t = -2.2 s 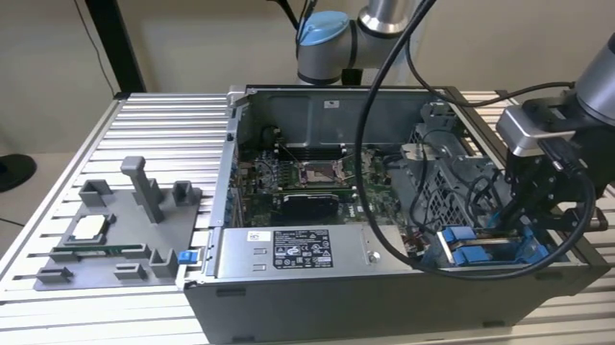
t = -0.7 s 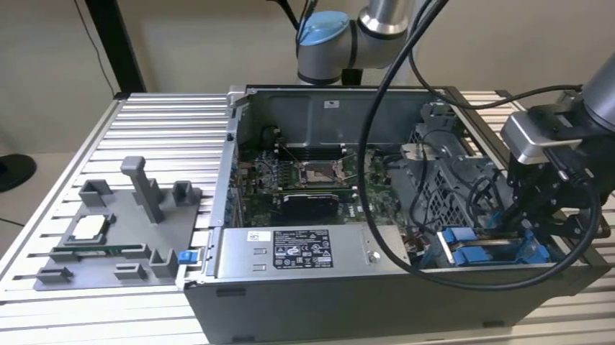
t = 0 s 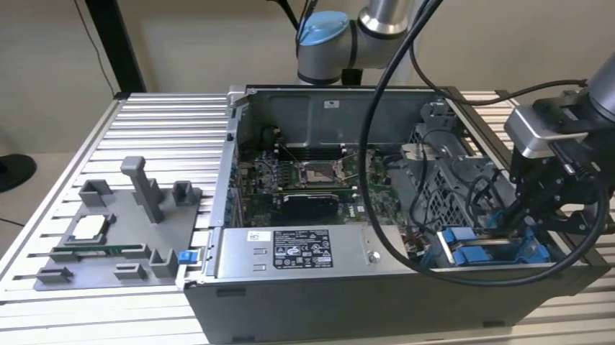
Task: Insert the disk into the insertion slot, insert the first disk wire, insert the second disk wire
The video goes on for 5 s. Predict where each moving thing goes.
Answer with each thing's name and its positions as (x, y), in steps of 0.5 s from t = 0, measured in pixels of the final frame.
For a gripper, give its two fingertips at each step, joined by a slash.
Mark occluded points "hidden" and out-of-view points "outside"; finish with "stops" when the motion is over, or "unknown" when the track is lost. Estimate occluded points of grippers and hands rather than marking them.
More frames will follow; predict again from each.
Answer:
gripper: (514, 220)/(514, 220) (515, 221)/(515, 221) (515, 222)/(515, 222) (513, 222)/(513, 222) (512, 222)/(512, 222) (512, 223)/(512, 223) (508, 224)/(508, 224) (505, 226)/(505, 226) (500, 184)/(536, 244) (508, 173)/(546, 233) (510, 169)/(549, 230)

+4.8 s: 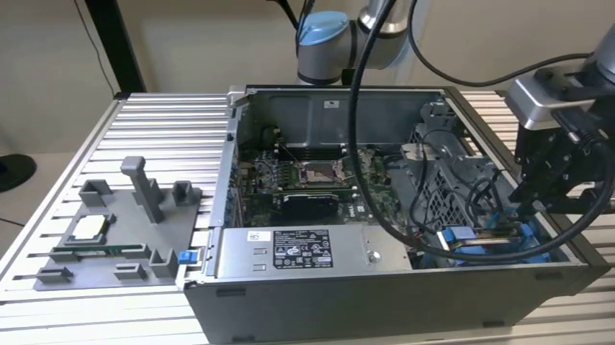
gripper: (509, 170)/(548, 231) (513, 164)/(553, 225) (522, 160)/(564, 221) (530, 158)/(573, 217) (529, 152)/(570, 209) (526, 152)/(566, 209) (524, 154)/(563, 210) (526, 167)/(549, 203) (532, 187)/(532, 187) (525, 186)/(525, 186) (514, 182)/(514, 182)

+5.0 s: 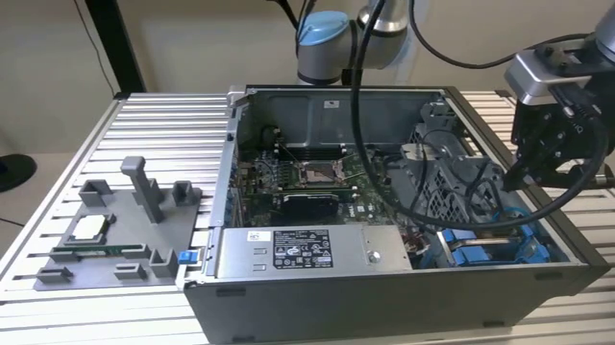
gripper: (514, 182)/(514, 182) (505, 182)/(505, 182) (500, 190)/(500, 190) (498, 201)/(498, 201) (498, 212)/(498, 212) (499, 213)/(499, 213) (500, 214)/(500, 214) stops

